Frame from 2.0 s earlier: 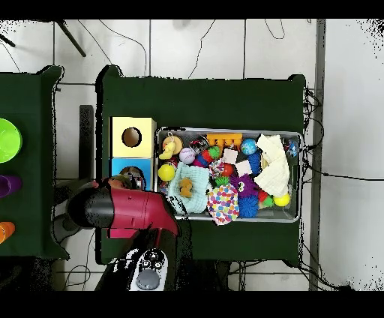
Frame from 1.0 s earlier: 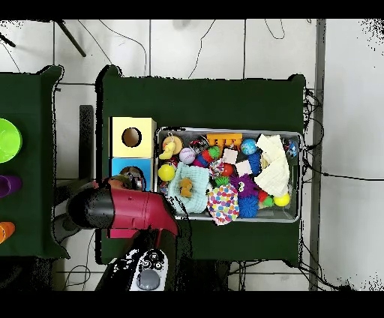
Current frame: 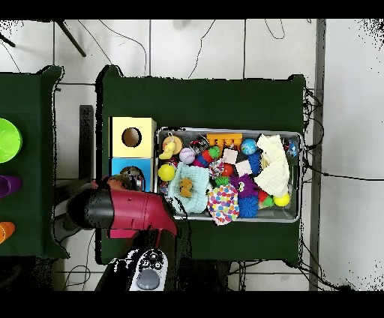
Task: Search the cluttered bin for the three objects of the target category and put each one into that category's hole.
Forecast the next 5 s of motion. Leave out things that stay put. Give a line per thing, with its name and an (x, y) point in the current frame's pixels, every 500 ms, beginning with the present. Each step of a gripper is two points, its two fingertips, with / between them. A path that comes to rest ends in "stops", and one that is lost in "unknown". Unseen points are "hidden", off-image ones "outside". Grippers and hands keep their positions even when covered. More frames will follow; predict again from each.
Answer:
gripper: (134, 176)/(137, 176) (134, 176)/(137, 176) (134, 176)/(137, 176) (134, 176)/(137, 176) (134, 176)/(137, 176) (132, 176)/(138, 176) (130, 177)/(142, 177) (130, 178)/(143, 178) (130, 178)/(142, 178) (126, 180)/(139, 180) (135, 173)/(148, 174)

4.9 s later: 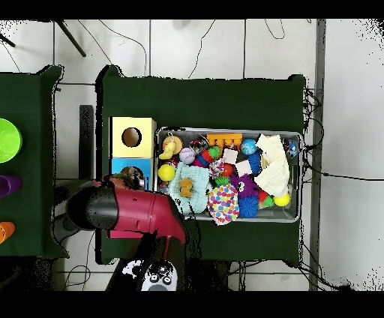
gripper: (131, 175)/(144, 176) (154, 168)/(167, 169) (168, 166)/(181, 168) (175, 164)/(189, 166) (183, 162)/(197, 163) (187, 161)/(200, 162) (191, 160)/(204, 160) (193, 159)/(206, 159) (191, 164)/(204, 163) (193, 168)/(206, 167) (197, 172)/(209, 170)

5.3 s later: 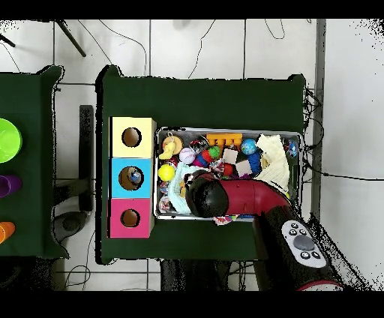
gripper: (196, 175)/(207, 173) (191, 182)/(202, 180) (189, 184)/(200, 182) (189, 183)/(200, 181) (193, 182)/(195, 182) (194, 182)/(194, 182) (196, 180)/(196, 180) (203, 176)/(203, 176) (206, 175)/(206, 175) (199, 176)/(210, 175) (199, 176)/(211, 174)

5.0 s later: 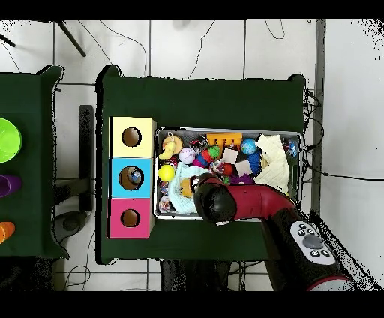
light blue cloth with plush animal: (190, 188) (190, 188) (190, 188) (189, 188) (188, 188) (188, 188) (188, 188) (188, 188) (189, 188) (193, 186) (197, 180)
red and white wrapped toy: (216, 168) (216, 168) (216, 168) (215, 169) (212, 172) (210, 173) (210, 173) (209, 173) (214, 172) (224, 169) (229, 161)
gripper: (199, 176)/(211, 174) (202, 174)/(213, 172) (204, 172)/(216, 171) (201, 177)/(212, 175) (198, 185)/(209, 182) (198, 185)/(208, 182) (203, 184)/(203, 184) (203, 184)/(203, 184) (207, 182)/(207, 182) (217, 179)/(217, 179) (223, 166)/(223, 166)

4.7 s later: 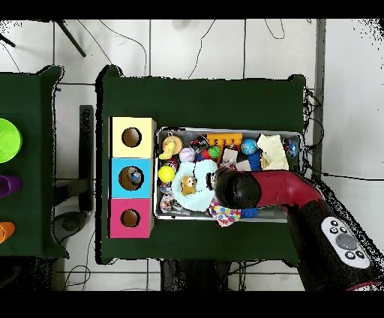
light blue cloth with plush animal: (195, 185) (198, 178) (202, 170) (205, 166) (209, 166) (215, 166) (218, 166) stops
red and white wrapped toy: (227, 167) (231, 157) (235, 150) (238, 147) (244, 147) (249, 147) stops
gripper: (220, 175)/(220, 175) (223, 163)/(223, 163) (225, 155)/(225, 155) (228, 152)/(228, 152) (235, 153)/(235, 153) (242, 155)/(242, 155) (245, 155)/(245, 155) (247, 155)/(247, 155) (243, 157)/(254, 153) stops

